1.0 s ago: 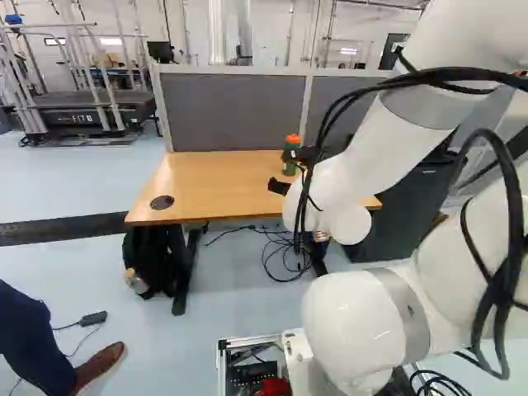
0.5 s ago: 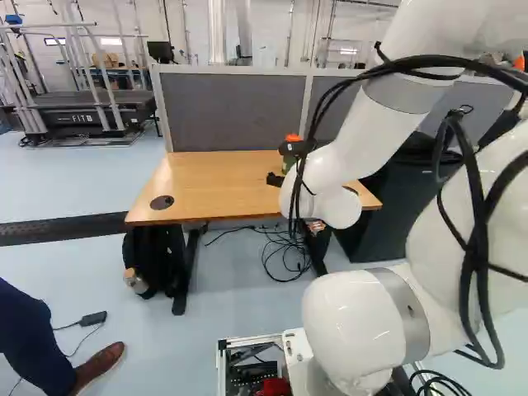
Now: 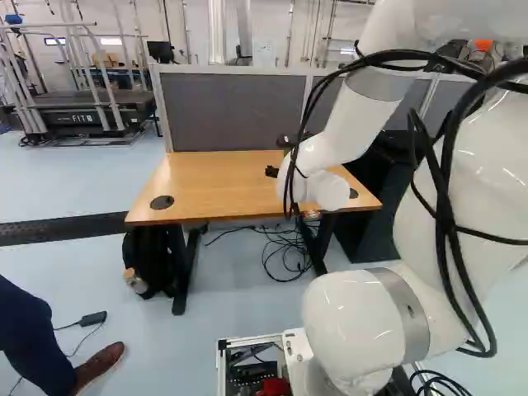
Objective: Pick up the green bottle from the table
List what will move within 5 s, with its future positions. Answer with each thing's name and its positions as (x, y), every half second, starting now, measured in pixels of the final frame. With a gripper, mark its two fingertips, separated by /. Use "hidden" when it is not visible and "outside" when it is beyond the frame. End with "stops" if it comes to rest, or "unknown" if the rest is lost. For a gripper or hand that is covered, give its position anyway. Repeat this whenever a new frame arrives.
robot's right gripper: (269, 167)/(302, 166) (268, 161)/(300, 160) (271, 155)/(301, 155) (276, 156)/(304, 157) (279, 155)/(306, 156) (280, 156)/(306, 157) (286, 156)/(298, 156) (287, 156)/(299, 157) (291, 154)/(304, 155) (295, 154)/(308, 155) (296, 159)/(310, 160)

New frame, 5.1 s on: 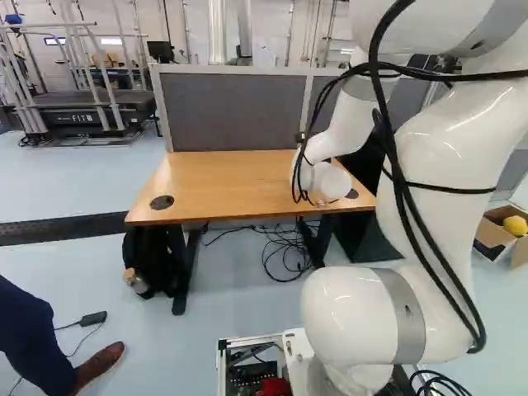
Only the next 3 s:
green bottle with orange cap: hidden hidden hidden (302, 166) (299, 170) (296, 173) (294, 176)
robot's right gripper: (296, 160)/(310, 161) (297, 166)/(312, 166) (296, 168)/(310, 168) (291, 169)/(306, 169) (284, 173)/(300, 172) (280, 176)/(296, 175) (280, 176)/(296, 176)

